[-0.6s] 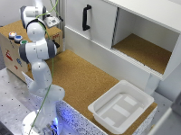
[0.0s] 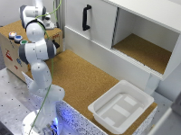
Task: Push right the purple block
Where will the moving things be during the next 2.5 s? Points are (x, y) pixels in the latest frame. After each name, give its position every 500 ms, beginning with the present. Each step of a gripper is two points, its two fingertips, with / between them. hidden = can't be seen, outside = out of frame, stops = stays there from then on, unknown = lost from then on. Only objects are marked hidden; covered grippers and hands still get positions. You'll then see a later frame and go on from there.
gripper: (42, 31)/(38, 32) (38, 32)/(34, 32) (41, 31)/(38, 30) (43, 31)/(40, 29) (43, 31)/(40, 29) (43, 32)/(37, 29)

